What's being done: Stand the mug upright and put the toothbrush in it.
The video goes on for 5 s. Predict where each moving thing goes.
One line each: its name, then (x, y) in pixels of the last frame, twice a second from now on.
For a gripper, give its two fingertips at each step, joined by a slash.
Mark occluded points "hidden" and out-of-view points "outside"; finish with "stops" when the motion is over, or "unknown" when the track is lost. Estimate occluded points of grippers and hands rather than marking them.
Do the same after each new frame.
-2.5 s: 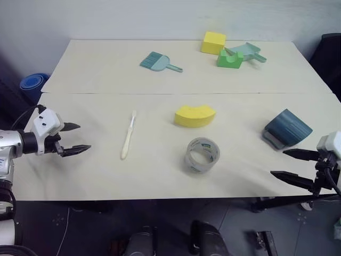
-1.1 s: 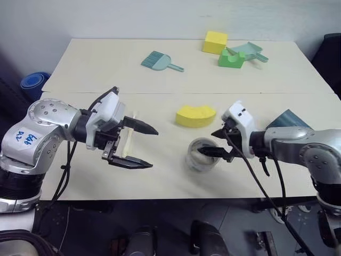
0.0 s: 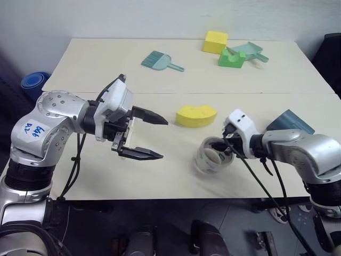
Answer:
clear tape roll: (215, 155) (319, 159) (333, 158) (330, 156) (329, 156) (327, 154) (325, 152) (323, 150) (323, 150) (325, 151) (329, 155)
yellow curved foam block: (196, 116) (194, 116) (193, 115) (192, 115) (191, 115) (189, 114) (186, 109) (184, 104) (187, 104) (202, 95) (248, 70)
blue mug: (289, 129) (287, 128) (286, 126) (286, 126) (285, 125) (282, 125) (279, 123) (277, 122) (278, 123) (279, 123) (285, 125)
white toothbrush: (129, 135) (129, 136) (127, 137) (126, 137) (125, 137) (123, 137) (121, 138) (119, 139) (119, 139) (121, 138) (125, 137)
left gripper: (168, 124)/(164, 157) (182, 126)/(176, 159) (185, 124)/(180, 156) (174, 118)/(173, 150) (152, 104)/(156, 134) (140, 95)/(147, 124) (141, 94)/(148, 123) (143, 92)/(149, 121) (146, 94)/(152, 123) (154, 94)/(159, 123) (167, 94)/(171, 123)
right gripper: (218, 142)/(211, 145) outside outside outside outside (196, 117)/(186, 132) (194, 108)/(185, 122) (192, 100)/(184, 113) (197, 99)/(191, 110) (214, 92)/(208, 102) (261, 69)/(257, 77)

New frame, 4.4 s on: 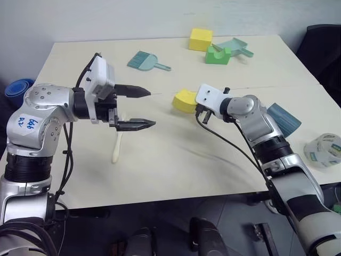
clear tape roll: (323, 150) (329, 155) (330, 155) (331, 155) (334, 157) hidden hidden hidden (327, 151) stops
yellow curved foam block: (192, 102) (242, 66) (271, 85) (299, 105) (319, 118) (321, 120) (321, 120) (321, 120) (314, 116) (308, 115) (305, 113)
blue mug: (278, 123) (285, 125) (286, 125) (286, 125) (289, 126) (291, 126) (292, 126) (293, 126) (257, 115) (203, 111) (185, 115)
white toothbrush: (119, 139) (125, 137) (126, 137) (126, 137) (128, 136) (129, 135) (129, 135) (129, 135) (124, 137) (121, 138) (120, 138)
left gripper: (151, 94)/(156, 123) (165, 93)/(169, 122) (176, 96)/(180, 126) (187, 99)/(190, 131) (193, 100)/(195, 133) (191, 99)/(194, 131) (191, 98)/(193, 131) (190, 97)/(192, 130) (175, 99)/(179, 130) (139, 104)/(148, 131) (124, 112)/(134, 133)
right gripper: (203, 98)/(197, 108) (256, 66)/(252, 75) (281, 80)/(276, 86) (306, 93)/(300, 96) (300, 114)/(290, 122) (274, 129)/(264, 143) (270, 130)/(266, 140) (270, 130)/(268, 136) (239, 121)/(237, 125) (190, 118)/(186, 121) (179, 120)/(174, 126)

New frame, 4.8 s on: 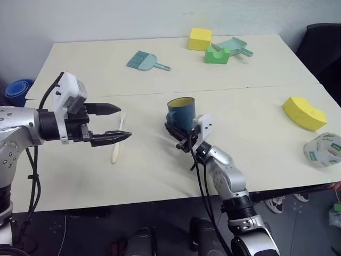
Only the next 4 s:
clear tape roll: (323, 150) (327, 154) (330, 159) (332, 162) (335, 164) (337, 166) (338, 167) (335, 165) (331, 161)
yellow curved foam block: (305, 113) hidden hidden hidden hidden hidden (320, 124) (318, 122) (315, 120)
blue mug: (181, 114) (190, 115) (199, 117) (206, 118) (207, 118) (209, 118) (209, 118) (208, 117) (205, 117)
white toothbrush: (119, 139) (123, 137) (127, 136) (130, 134) (162, 106) (193, 78) (215, 72) (221, 97) (224, 109)
left gripper: (121, 110)/(132, 133) (128, 116)/(136, 132) (135, 122)/(140, 130) (141, 126)/(142, 128) (171, 95)/(173, 97) (200, 65)/(203, 67) (219, 56)/(225, 60) (196, 69)/(207, 78) (159, 65)/(171, 81)
right gripper: (169, 122)/(165, 124) (194, 116)/(187, 129) (218, 111)/(210, 135) (237, 108)/(228, 140) (249, 112)/(235, 138) (260, 115)/(242, 136) (270, 116)/(248, 133) (273, 117)/(251, 133) (272, 120)/(253, 137)

